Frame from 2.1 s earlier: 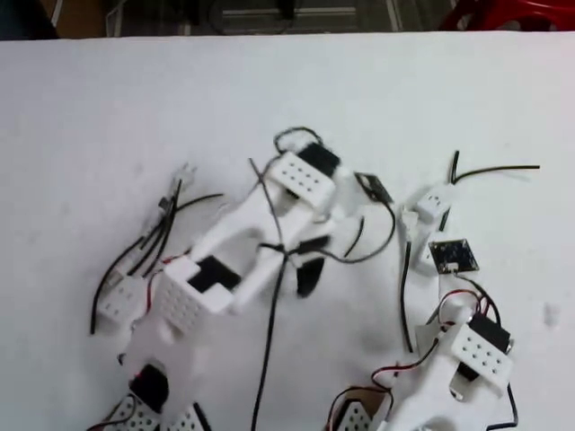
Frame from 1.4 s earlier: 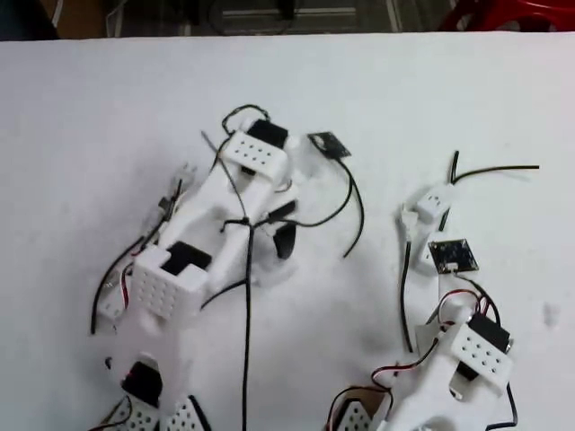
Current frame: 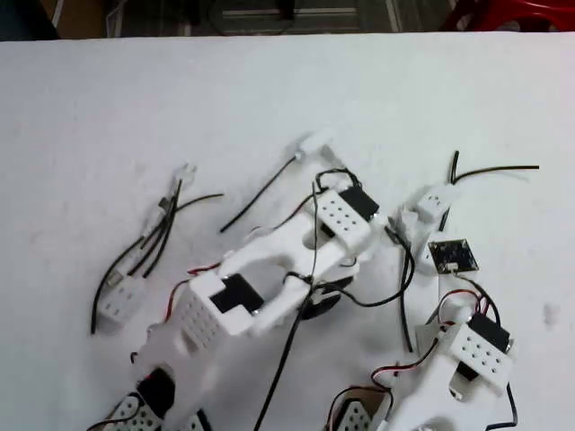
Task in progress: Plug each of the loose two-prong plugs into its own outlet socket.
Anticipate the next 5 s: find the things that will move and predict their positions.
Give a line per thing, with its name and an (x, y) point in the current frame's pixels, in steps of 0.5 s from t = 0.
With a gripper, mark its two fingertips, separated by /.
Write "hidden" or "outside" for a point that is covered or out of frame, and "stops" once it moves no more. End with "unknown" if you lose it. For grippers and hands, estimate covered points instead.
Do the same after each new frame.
narrow white outlet socket with black cord: hidden hidden (275, 265) (275, 265) (270, 265) (250, 264) stops
left gripper: (299, 305)/(304, 318) (292, 266)/(300, 284) (286, 226)/(296, 250) (282, 217)/(291, 237) (278, 227)/(286, 247) (245, 212)/(256, 231) (232, 192)/(245, 209) (180, 182)/(199, 197) (128, 171)/(153, 184) (145, 173)/(169, 187) (161, 175)/(186, 190)

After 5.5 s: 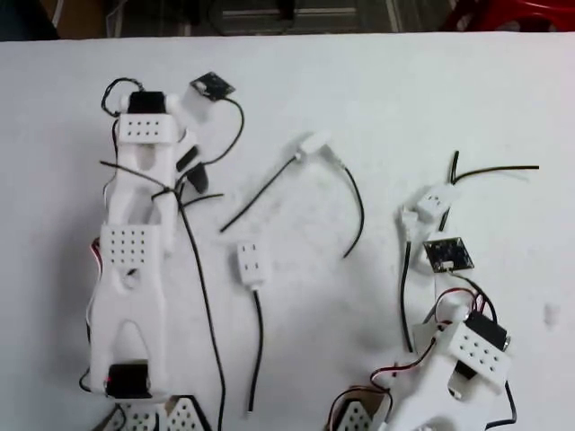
white two-prong plug with black cord: hidden hidden hidden hidden hidden hidden hidden (140, 92) (138, 124) (136, 164) (190, 184)
left gripper: (177, 177)/(202, 193) (176, 179)/(198, 196) (183, 181)/(194, 191) (182, 174)/(191, 182) (159, 133)/(169, 138) (137, 91)/(149, 92) (101, 38)/(118, 33) (121, 82)/(155, 77) (124, 122)/(165, 118) (119, 156)/(163, 151) (174, 173)/(217, 175)
right gripper: (425, 329)/(434, 332) (425, 329)/(434, 332) (425, 329)/(434, 332) (425, 329)/(434, 332) (425, 329)/(434, 332) (425, 329)/(434, 332) (425, 329)/(434, 332) (425, 329)/(434, 332) (425, 326)/(435, 330) (426, 324)/(436, 327) (406, 259)/(421, 258)

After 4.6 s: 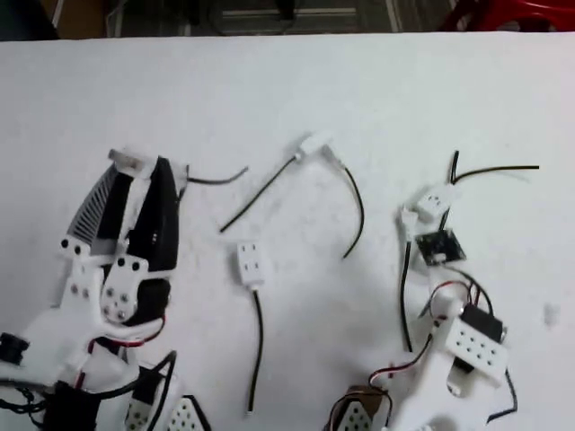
white two-prong plug with black cord: (136, 171) (203, 188) (239, 198) hidden hidden hidden hidden (241, 190) (248, 177) (258, 166) hidden
left gripper: (118, 163)/(163, 158) (188, 175)/(230, 180) (226, 186)/(266, 195) (226, 186)/(265, 195) (226, 186)/(264, 195) (228, 184)/(264, 193) (229, 181)/(264, 191) (231, 180)/(263, 191) (239, 167)/(267, 175) (245, 164)/(267, 170) (241, 189)/(259, 195)
right gripper: (426, 323)/(436, 327) (402, 243)/(417, 241) (315, 196)/(343, 172) (272, 197)/(286, 166) (229, 199)/(230, 160) (228, 185)/(223, 141) (246, 163)/(240, 114) (292, 127)/(300, 75) (377, 149)/(402, 113) (436, 202)/(472, 188) (425, 246)/(460, 243)

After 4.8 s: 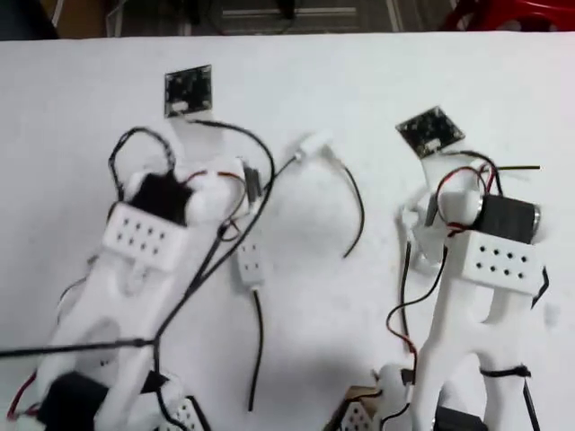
narrow white outlet socket with black cord: (250, 264) (250, 264) (250, 264) (250, 264) (250, 264) (250, 264) (250, 264) (248, 266) (241, 273) (234, 281) (230, 286)
left gripper: (238, 174)/(257, 180) (245, 212)/(263, 217) (241, 228)/(258, 234) (237, 241)/(254, 248) (234, 249)/(252, 255) (234, 249)/(252, 255) (235, 249)/(253, 256) (234, 251)/(252, 257) (230, 257)/(247, 263) (225, 264)/(242, 269) (222, 268)/(239, 272)
right gripper: (433, 228)/(470, 222) (414, 274)/(446, 274) (409, 288)/(439, 288) (404, 299)/(434, 299) stops

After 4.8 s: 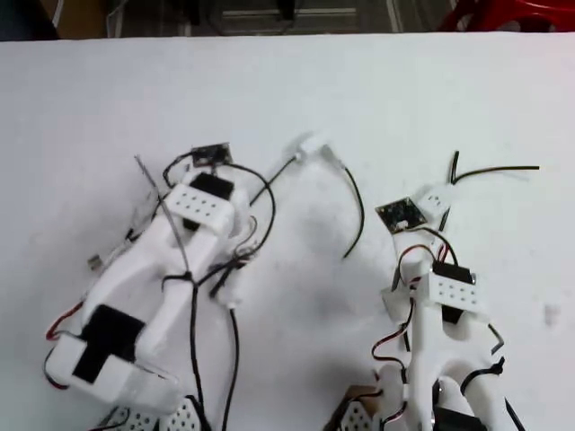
narrow white outlet socket with black cord: (230, 286) (230, 286) (234, 288) (225, 278) (198, 185) (177, 114) (181, 126) stops
left gripper: (222, 268)/(239, 272) (223, 268)/(240, 272) (226, 267)/(282, 268) (219, 264)/(240, 268) (192, 175)/(210, 177) (172, 106)/(188, 107) (163, 107)/(190, 107) (123, 121)/(162, 125) (91, 193)/(132, 207) (97, 258)/(144, 277) (109, 296)/(154, 318)

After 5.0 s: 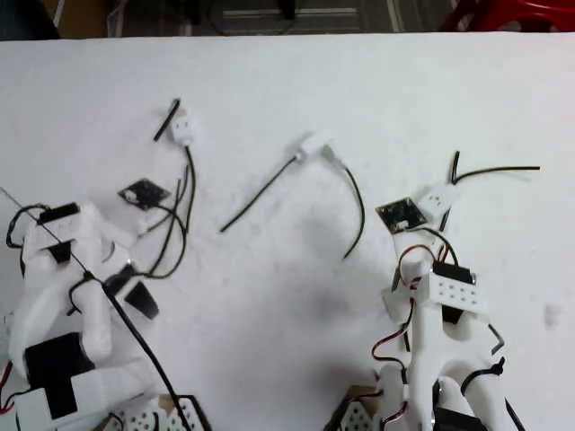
wide white outlet socket with black cord: (123, 299) (134, 290) hidden (245, 263) (251, 263) stops
white two-prong plug with black cord: (144, 211) hidden hidden (144, 211) (144, 211) hidden hidden hidden (133, 207) (140, 199) (155, 179)
white flat-prong plug with black cord: hidden hidden hidden (107, 257) (107, 257) hidden hidden hidden (119, 268) hidden hidden
left gripper: (109, 296)/(154, 318) (118, 290)/(151, 310) (196, 263)/(213, 277) (252, 255)/(268, 269) (236, 244)/(263, 264) (191, 220)/(222, 240) (150, 210)/(175, 225) (125, 204)/(146, 216) (125, 205)/(144, 216) (134, 199)/(150, 208) (146, 181)/(168, 188)

